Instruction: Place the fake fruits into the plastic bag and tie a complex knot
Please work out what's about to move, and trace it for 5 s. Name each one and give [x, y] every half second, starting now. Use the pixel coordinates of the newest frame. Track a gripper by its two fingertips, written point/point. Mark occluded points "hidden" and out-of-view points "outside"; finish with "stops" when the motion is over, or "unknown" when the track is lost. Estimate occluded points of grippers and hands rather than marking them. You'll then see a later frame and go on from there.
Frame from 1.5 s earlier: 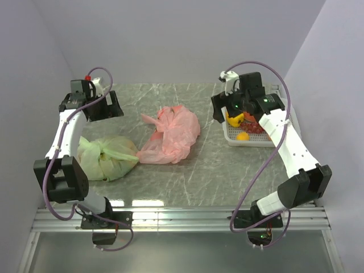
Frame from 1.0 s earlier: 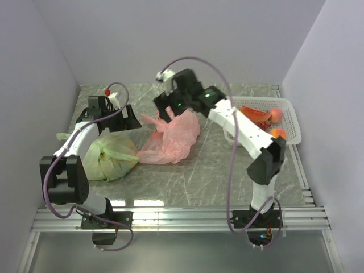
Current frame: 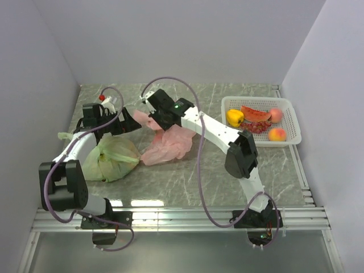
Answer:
pink plastic bag: [168, 138] [165, 126] [163, 115] [160, 113] [171, 114] [166, 139] [164, 143] [163, 138] [166, 128] stops
yellow bell pepper: [234, 118] hidden hidden hidden [234, 118] [234, 118] [234, 118] [234, 118] [234, 118] [234, 118] [223, 118]
robot's left gripper: [128, 129]/[141, 126] [132, 128]/[143, 123] [137, 121]/[144, 114] [146, 118]/[149, 114] [133, 115]/[133, 115] [138, 123]/[138, 123] [137, 126]/[137, 126] [140, 120]/[140, 120] [141, 109]/[142, 109] [143, 107]/[144, 106] [144, 107]/[145, 106]
robot's right gripper: [165, 125]/[165, 125] [168, 99]/[168, 99] [164, 100]/[164, 100] [160, 97]/[160, 97] [208, 104]/[208, 104] [185, 112]/[195, 106] [187, 115]/[200, 104] [230, 111]/[247, 106] [244, 115]/[259, 108] [231, 121]/[244, 114] [229, 122]/[243, 117]

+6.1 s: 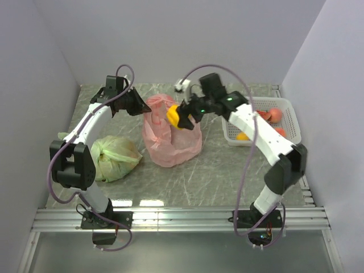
yellow bell pepper: [176, 117] [174, 140] [179, 140] [179, 140] [179, 140] [179, 141] [179, 141] [180, 138] stops
small orange fruit: [243, 137] hidden [243, 137] [243, 137] [240, 126] [220, 117] [175, 118] [180, 124] stops
robot's left gripper: [150, 110]/[151, 110] [151, 110]/[152, 109] [151, 110]/[152, 109] [151, 110]/[152, 109] [151, 111]/[152, 110] [152, 111]/[153, 110] [155, 109]/[155, 109] [155, 111]/[156, 110] [157, 110]/[158, 110] [158, 112]/[159, 111] [158, 113]/[159, 113]
robot's right gripper: [178, 126]/[185, 113] [176, 132]/[185, 118] [232, 122]/[247, 117] [234, 138]/[251, 135] [236, 142]/[247, 141] [207, 108]/[217, 104] [166, 124]/[174, 116] [171, 121]/[183, 109] [236, 106]/[253, 100] [254, 122]/[268, 114] [252, 129]/[263, 120]

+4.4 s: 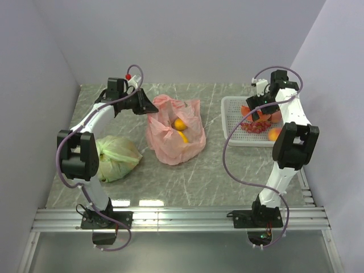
bunch of red grapes: [255, 127] [255, 127] [255, 128] [256, 122] [215, 100] [175, 120] [164, 127] stops
robot's right gripper: [253, 120]/[268, 114] [253, 127]/[264, 118] [252, 134]/[261, 126] [253, 129]/[253, 129] [216, 101]/[216, 101] [170, 122]/[172, 120] [172, 126]/[182, 117] [242, 96]/[257, 89] [251, 112]/[264, 103] [248, 123]/[259, 115] [246, 126]/[251, 122]

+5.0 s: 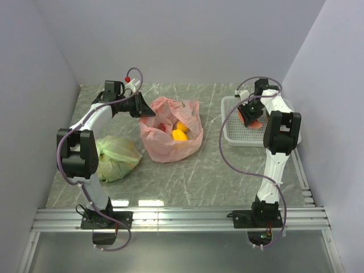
watermelon slice: [250, 118] [201, 95] [172, 122] [170, 125] stops
pink peach with leaf: hidden [275, 115] [275, 115] hidden [275, 115] [274, 115] [261, 110] [231, 98] [181, 113] [163, 120] hidden
robot's right gripper: [246, 126]/[251, 122] [195, 104]/[200, 98] [162, 127]/[171, 118] [197, 101]/[210, 92] [261, 108]/[278, 106] [269, 113]/[286, 110] [265, 118]/[277, 116] [228, 103]/[240, 98] [173, 123]/[180, 114] [161, 127]/[171, 116] [224, 107]/[239, 100]

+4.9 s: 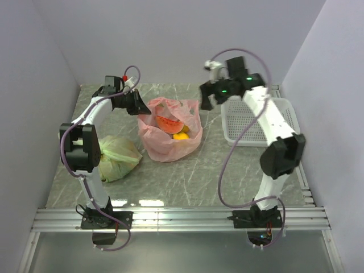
orange-yellow peach: hidden [278, 135] [278, 135] [278, 135] [277, 131] [231, 101] [186, 107] [173, 118] [161, 127] stops
robot's right gripper: [200, 108]/[213, 100] [263, 120]/[281, 115] [272, 130]/[290, 125] [271, 139]/[289, 135] [270, 138]/[286, 135] [234, 103]/[248, 100] [164, 119]/[175, 110] [184, 99]/[196, 93] [198, 101]/[206, 101] [194, 110]/[201, 110] [196, 114]/[196, 114]

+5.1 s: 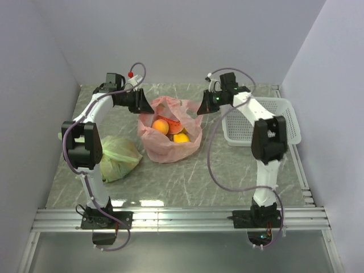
pink plastic bag: [170, 130] [172, 131] [173, 131] [173, 131] [176, 134] [174, 141] [173, 141] [173, 140] [173, 140] [172, 131] [170, 146]
yellow bell pepper: [181, 139] [183, 142] [183, 143] [183, 143] [180, 148] [180, 153] [180, 153] [180, 152] [180, 152] [180, 148] [181, 166]
small orange fruit: [184, 130] [188, 131] [189, 131] [189, 131] [192, 137] hidden hidden hidden hidden [192, 138] hidden
watermelon slice: [171, 125] [174, 126] [176, 127] [176, 127] [178, 130] [177, 131] [177, 131] [177, 130] [177, 130] [176, 130] hidden
robot's left gripper: [151, 113]/[154, 112] [126, 104]/[136, 108] [128, 133]/[137, 145] [142, 132]/[147, 135] [143, 134]/[143, 134] [131, 140]/[141, 159] [132, 139]/[147, 142] [133, 142]/[148, 143] [136, 139]/[150, 138] [143, 126]/[143, 126] [129, 99]/[129, 99]
robot's right gripper: [197, 113]/[197, 113] [204, 108]/[204, 108] [206, 117]/[206, 117] [206, 123]/[206, 123] [210, 126]/[210, 126] [205, 149]/[205, 149] [205, 149]/[205, 149] [205, 146]/[205, 146] [204, 145]/[204, 145] [206, 130]/[206, 130] [220, 105]/[220, 105]

